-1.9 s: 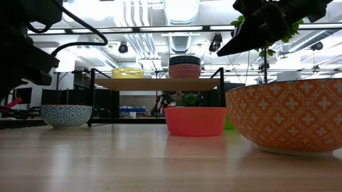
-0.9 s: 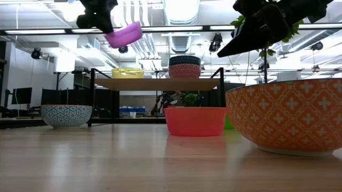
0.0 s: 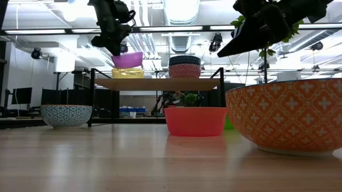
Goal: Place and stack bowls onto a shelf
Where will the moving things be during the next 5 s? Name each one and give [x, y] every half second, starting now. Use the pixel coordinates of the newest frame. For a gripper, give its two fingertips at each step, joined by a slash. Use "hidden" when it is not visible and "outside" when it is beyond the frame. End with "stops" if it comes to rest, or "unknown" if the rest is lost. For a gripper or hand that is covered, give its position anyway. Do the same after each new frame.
purple plastic bowl: [127, 60] [127, 63] [124, 69] stops
robot's left gripper: [118, 59]/[118, 59] [117, 59]/[117, 59] [117, 60]/[119, 59] [123, 57]/[123, 56] [118, 66]/[119, 66] [128, 49]/[128, 49] [145, 26]/[144, 25] [139, 22]/[138, 21] [126, 22]/[125, 21] [127, 24]/[125, 23] [120, 49]/[120, 48]
robot's right gripper: [219, 55]/[219, 55] [219, 55]/[219, 55] [219, 55]/[219, 55] [219, 55]/[219, 55] [219, 55]/[219, 55] [219, 55]/[219, 55] [218, 53]/[218, 53] [210, 39]/[210, 39] [196, 44]/[196, 44] [196, 47]/[196, 47] [205, 49]/[205, 49]

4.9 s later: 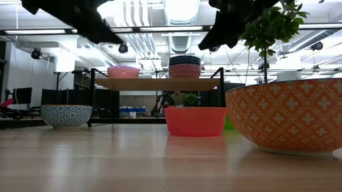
orange patterned bowl: [297, 116] [297, 116] [297, 116] [297, 116] [297, 116] [297, 116] [297, 116] [285, 101] [209, 25] [172, 12] [173, 29]
robot's left gripper: [122, 42]/[121, 42] [113, 58]/[113, 58] [111, 60]/[111, 60] [111, 60]/[111, 60] [112, 59]/[112, 60] stops
robot's right gripper: [200, 48]/[200, 48] [220, 51]/[220, 51] [230, 60]/[230, 60] [248, 56]/[246, 61] [257, 48]/[251, 61] [267, 74]/[259, 83] [262, 106]/[253, 109] [262, 109]/[262, 109] [215, 50]/[215, 51] [167, 17]/[167, 17] [196, 40]/[196, 40]

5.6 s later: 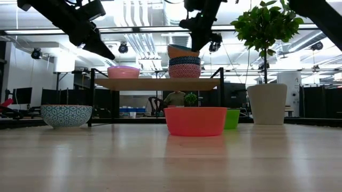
robot's left gripper: [113, 57]/[114, 58] [114, 57]/[114, 58] [113, 57]/[114, 58] [113, 57]/[113, 58] [113, 57]/[113, 58] [113, 57]/[113, 58] [113, 57]/[113, 58] [113, 57]/[114, 58] [136, 30]/[137, 29] [146, 29]/[146, 28] [145, 29]/[146, 29]
robot's right gripper: [193, 53]/[194, 53] [193, 55]/[194, 55] [191, 50]/[195, 51] [177, 36]/[178, 37] [166, 33]/[166, 33] [173, 59]/[173, 59] [173, 48]/[173, 48] [180, 21]/[180, 21] [198, 32]/[198, 32] [199, 52]/[199, 52] [198, 54]/[198, 54]

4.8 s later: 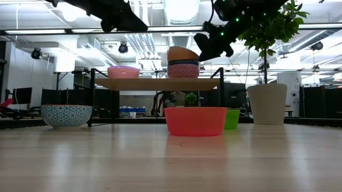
red plastic bowl: [196, 122] [196, 122] [196, 122] [196, 122] [196, 122] [196, 122] [196, 122] [189, 121] [169, 73] [146, 54] [120, 54]
robot's left gripper: [146, 29]/[146, 28] [145, 30]/[146, 30] [125, 54]/[126, 53] [110, 65]/[110, 64] [139, 77]/[139, 77] [170, 99]/[172, 98] [174, 104]/[179, 106] [176, 119]/[179, 120] [174, 81]/[174, 81] [132, 47]/[132, 47] [112, 55]/[112, 55]
robot's right gripper: [198, 59]/[198, 59] [195, 54]/[195, 54] [196, 49]/[196, 49] [199, 48]/[199, 48] [218, 72]/[218, 72] stops

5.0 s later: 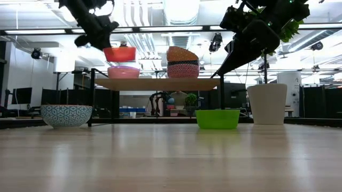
red plastic bowl: [120, 54] [126, 60] [122, 67] [122, 68] stops
green plastic bowl: [217, 119] [217, 119] [217, 119] [217, 119] [217, 119] [217, 119] [217, 119] [217, 119] [216, 110] [199, 67] [193, 31]
robot's left gripper: [112, 55]/[112, 55] [118, 61]/[118, 61] [112, 63]/[114, 63] [112, 55]/[114, 55] [119, 53]/[120, 51] [126, 39]/[126, 36] [138, 45]/[138, 43] [142, 41]/[142, 39] [143, 42]/[143, 40] [145, 33]/[145, 29] outside
robot's right gripper: [219, 73]/[219, 73] [220, 74]/[220, 74] [220, 74]/[220, 74] [219, 73]/[219, 73] [212, 67]/[212, 67] [211, 66]/[211, 66] [204, 56]/[204, 58] [212, 98]/[211, 98] [222, 124]/[222, 123] [209, 80]/[209, 80] [221, 8]/[221, 8]

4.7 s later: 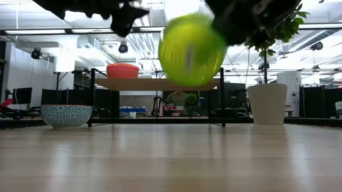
green plastic bowl: [192, 50] [195, 29] [195, 27] [191, 30] [189, 33] [187, 37] [183, 41] [170, 40] [149, 33] [129, 36] [122, 42]
robot's left gripper: [147, 13]/[142, 2] [165, 3]/outside [170, 21]/[158, 6] [162, 8]/[156, 1] [161, 7]/[158, 3] [168, 16]/[160, 7] [163, 17]/[163, 16] [158, 13]/[158, 13] [137, 9]/[137, 9] [126, 27]/[126, 27] [128, 48]/[128, 48]
robot's right gripper: [212, 30]/[212, 30] [229, 2]/[229, 2] [225, 2]/[225, 2] [220, 7]/[220, 7] [216, 10]/[216, 10] [210, 14]/[210, 14] [208, 18]/[204, 20] [207, 12]/[194, 23] [197, 6]/[188, 16] [200, 4]/[191, 13] [201, 8]/[192, 17]

